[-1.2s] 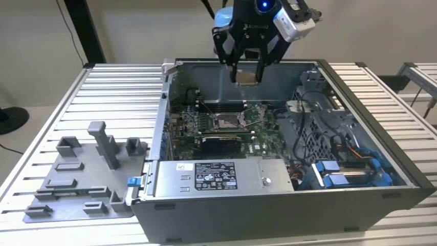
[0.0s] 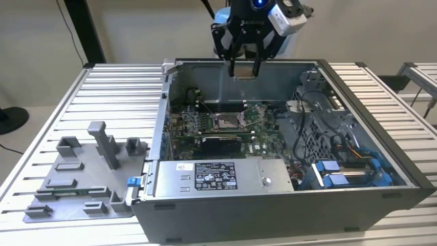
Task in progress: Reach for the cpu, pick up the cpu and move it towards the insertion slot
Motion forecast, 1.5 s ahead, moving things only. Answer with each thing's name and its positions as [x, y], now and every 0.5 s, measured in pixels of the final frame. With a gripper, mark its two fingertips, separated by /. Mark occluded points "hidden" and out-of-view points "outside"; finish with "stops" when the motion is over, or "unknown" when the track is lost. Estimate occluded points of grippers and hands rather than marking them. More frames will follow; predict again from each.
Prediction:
square metallic cpu: [244, 72] [242, 70] [240, 67] [238, 65]
black robot gripper: [231, 76]/[255, 76] [230, 74]/[254, 74] [229, 70]/[251, 70] [227, 68]/[249, 68]

